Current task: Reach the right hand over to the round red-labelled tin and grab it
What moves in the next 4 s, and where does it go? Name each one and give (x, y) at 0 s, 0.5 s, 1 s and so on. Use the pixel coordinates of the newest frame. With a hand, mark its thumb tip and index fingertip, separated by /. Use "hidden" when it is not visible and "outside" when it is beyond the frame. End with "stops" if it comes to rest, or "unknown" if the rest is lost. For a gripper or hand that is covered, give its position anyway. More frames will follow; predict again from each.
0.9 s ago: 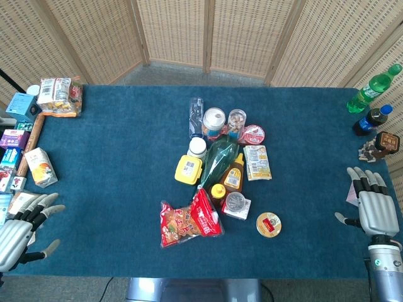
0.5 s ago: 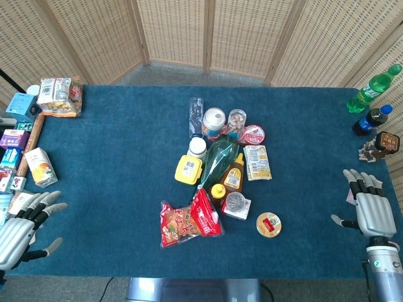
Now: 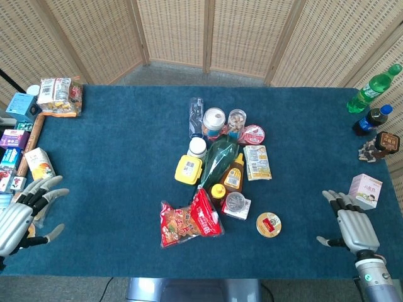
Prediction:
round red-labelled tin: (269, 225) (269, 225) (269, 225) (269, 225) (269, 225) (269, 225) (269, 226) (273, 222) (291, 203)
left robot hand: (63, 225)/(68, 191) (64, 222)/(69, 187) (60, 222)/(65, 187) (56, 223)/(60, 188) (53, 223)/(57, 188) (52, 223)/(55, 187) (51, 223)/(54, 187) (52, 223)/(55, 187) (54, 224)/(58, 188)
right robot hand: (317, 238)/(324, 192) (295, 244)/(300, 199) (283, 244)/(285, 201) (274, 244)/(275, 202) (270, 242)/(272, 200) (270, 240)/(271, 198) (274, 240)/(273, 212) (277, 236)/(276, 209) (293, 218)/(296, 189)

